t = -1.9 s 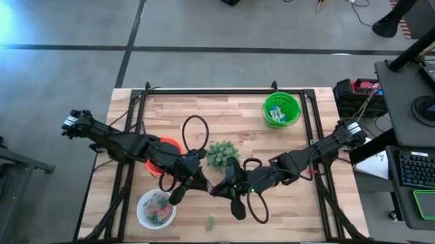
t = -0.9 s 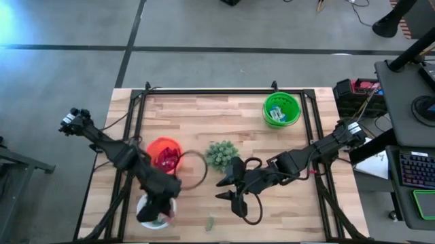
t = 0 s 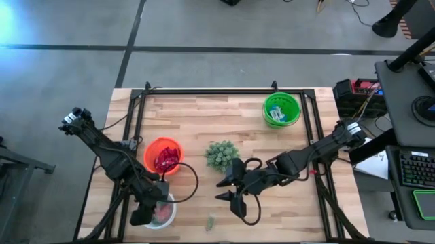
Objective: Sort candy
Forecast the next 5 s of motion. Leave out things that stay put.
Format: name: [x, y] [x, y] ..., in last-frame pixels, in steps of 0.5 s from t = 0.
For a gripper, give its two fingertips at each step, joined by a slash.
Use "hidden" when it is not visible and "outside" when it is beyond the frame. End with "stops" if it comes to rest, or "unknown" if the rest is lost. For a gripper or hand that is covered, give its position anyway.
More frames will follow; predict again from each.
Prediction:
green wrapped candy: [210, 222] [210, 222] [210, 222] hidden hidden hidden hidden hidden hidden hidden [181, 206]
robot's left gripper: [154, 209]/[153, 213] [155, 203]/[154, 209] [145, 195]/[142, 201] [132, 187]/[128, 192] [128, 183]/[124, 188] [128, 183]/[124, 189] [129, 183]/[124, 189] [129, 183]/[124, 189] [129, 183]/[124, 189] [137, 181]/[133, 187] [149, 198]/[145, 204]
robot's right gripper: [216, 196]/[216, 186] [211, 200]/[215, 192] [211, 205]/[216, 200] [200, 219]/[208, 218] [209, 215]/[218, 213] [208, 223]/[218, 221] [208, 223]/[217, 221] [206, 221]/[214, 220] [215, 215]/[215, 215] [195, 213]/[195, 213] [183, 206]/[184, 205]

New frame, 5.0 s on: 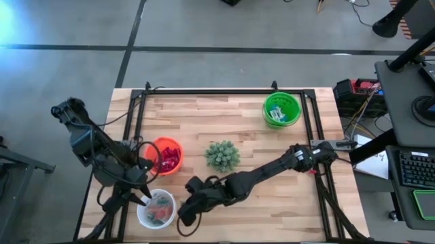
green wrapped candy: [181, 206] [177, 189] [179, 181] [176, 178] [175, 177] [175, 179] [174, 181] [174, 182] [173, 184] [172, 188] [171, 190]
robot's left gripper: [150, 199]/[145, 205] [168, 188]/[165, 195] [168, 176]/[167, 182] [173, 175]/[172, 181] [177, 172]/[175, 178] [175, 178]/[175, 179] [174, 181]/[174, 181] [173, 183]/[173, 183] [172, 184]/[172, 184] stops
robot's right gripper: [183, 205]/[183, 204] [175, 192]/[175, 192] [180, 183]/[180, 182] [175, 179]/[175, 178] [175, 180]/[175, 180] [175, 180]/[175, 180] [173, 182]/[173, 182] [173, 182]/[173, 181] [173, 183]/[173, 183] [173, 185]/[173, 184] [167, 182]/[167, 182]

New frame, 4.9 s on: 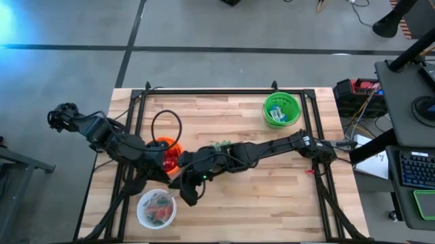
green wrapped candy: [171, 190] [171, 190] [170, 190] [170, 190] [170, 190] [170, 189] [171, 189] [170, 190] [171, 188] [165, 189] [161, 190]

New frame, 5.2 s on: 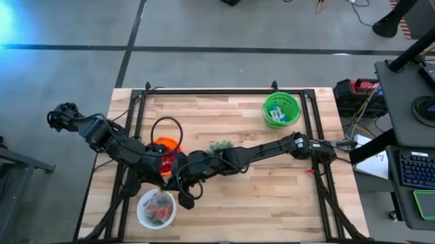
green wrapped candy: [160, 190] [161, 193] [161, 197] [161, 199] [157, 201] [152, 202] stops
robot's left gripper: [166, 185]/[166, 185] [163, 189]/[163, 189] [155, 197]/[155, 197] [157, 198]/[157, 198] [143, 204]/[143, 204] [142, 201]/[142, 201] [138, 200]/[138, 201] [144, 192]/[142, 198] [156, 159]/[156, 165] [146, 134]/[147, 140] [141, 117]/[141, 122]
robot's right gripper: [161, 184]/[161, 184] [162, 187]/[162, 187] [160, 191]/[160, 191] [156, 189]/[156, 189] [157, 191]/[157, 191] [158, 192]/[158, 189] [175, 194]/[176, 190] [216, 178]/[217, 175] [237, 161]/[238, 158] [261, 137]/[262, 133] [281, 123]/[282, 120]

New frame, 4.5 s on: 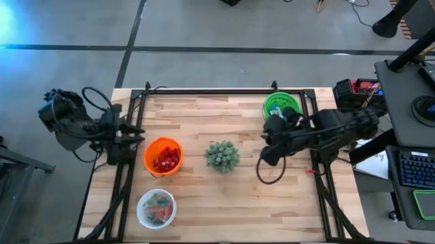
robot's left gripper: [146, 134]/[147, 140] [141, 117]/[141, 122] [133, 99]/[134, 103] [145, 115]/[147, 119] [158, 130]/[160, 134] [164, 141]/[166, 145] [168, 170]/[166, 175] [164, 178]/[162, 183] [157, 172]/[154, 177] stops
robot's right gripper: [261, 137]/[262, 133] [281, 123]/[282, 120] [295, 115]/[297, 112] [292, 124]/[293, 121] [275, 145]/[274, 142] [266, 147]/[265, 144] [257, 150]/[257, 147] [254, 152]/[253, 149] [253, 151]/[253, 148] [253, 158]/[253, 155] [286, 178]/[283, 174]

